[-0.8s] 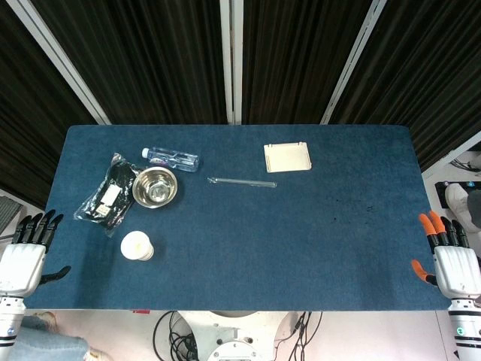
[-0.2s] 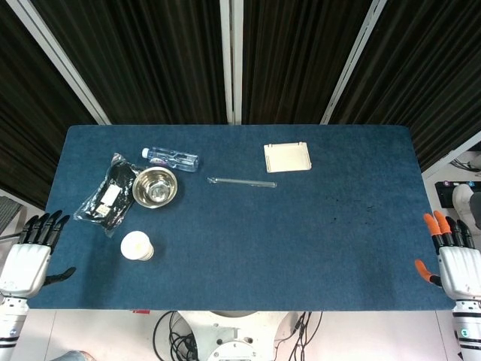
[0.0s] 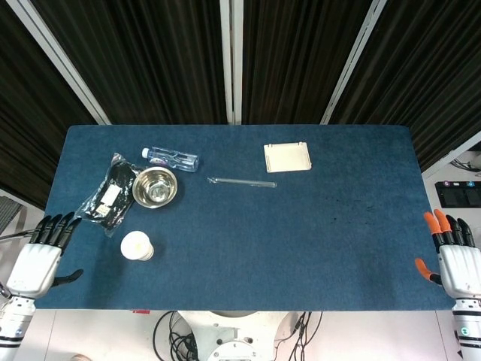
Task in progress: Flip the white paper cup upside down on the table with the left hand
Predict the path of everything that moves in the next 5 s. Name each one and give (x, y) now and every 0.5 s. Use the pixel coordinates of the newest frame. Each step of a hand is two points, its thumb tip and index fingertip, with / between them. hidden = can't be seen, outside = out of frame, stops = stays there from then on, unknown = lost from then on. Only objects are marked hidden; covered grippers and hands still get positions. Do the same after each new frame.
white paper cup: (137, 246) (137, 246) (137, 246) (137, 247) (147, 244) (179, 236) (197, 232) (197, 230) (196, 229) (197, 225) (198, 223)
left robot hand: (83, 271)/(80, 219) (111, 272)/(126, 226) (132, 267)/(152, 229) (139, 259)/(149, 230) (147, 258)/(156, 229) (176, 250)/(179, 220) (194, 245)/(194, 216) (195, 248)/(195, 209) (199, 248)/(209, 216) (204, 242)/(220, 222) (205, 239)/(220, 219)

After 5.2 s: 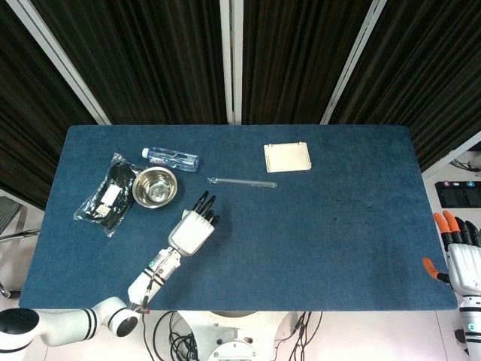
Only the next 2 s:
white paper cup: (198, 223) (208, 231) (185, 234) (171, 237) (172, 238)
left robot hand: (205, 239)/(219, 218) (213, 243)/(222, 216) (190, 242)/(190, 216) (176, 245)/(174, 216) (177, 249)/(176, 214)
right robot hand: (425, 259)/(435, 214) (422, 259)/(430, 216) stops

